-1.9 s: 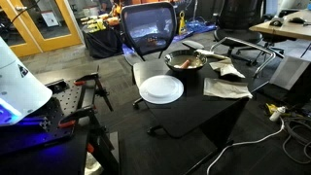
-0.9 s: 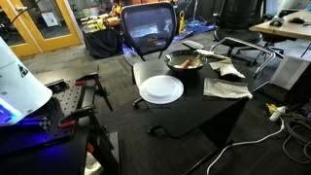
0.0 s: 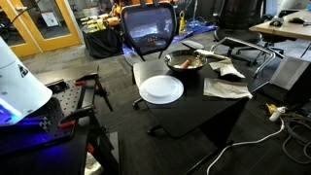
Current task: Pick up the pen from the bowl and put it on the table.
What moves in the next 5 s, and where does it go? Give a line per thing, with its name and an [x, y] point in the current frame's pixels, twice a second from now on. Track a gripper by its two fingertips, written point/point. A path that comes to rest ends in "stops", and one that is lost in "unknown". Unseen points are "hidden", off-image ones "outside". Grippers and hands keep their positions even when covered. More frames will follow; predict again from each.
gripper: [157, 5]/[144, 6] [158, 4]/[145, 6] [170, 14]/[155, 17] [180, 32]/[165, 33] [185, 45]/[169, 45] [189, 53]/[174, 52] [191, 58]/[175, 56] [194, 60]/[178, 57] [195, 64]/[180, 60] [191, 66]/[183, 64] [189, 65]/[186, 65]

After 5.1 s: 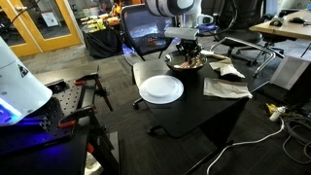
orange-red marker pen: [188, 63] [188, 50] [177, 41] [157, 43] [147, 45] [148, 52] [148, 61] [147, 64] stops
gripper: [190, 64]/[187, 63] [193, 50]/[190, 49] [181, 41]/[177, 41] [162, 43]/[159, 43] [151, 44]/[149, 44] [152, 51]/[149, 50] [151, 60]/[149, 60] [150, 63]/[148, 63] [152, 64]/[146, 63] [158, 58]/[146, 57] [159, 46]/[147, 47]

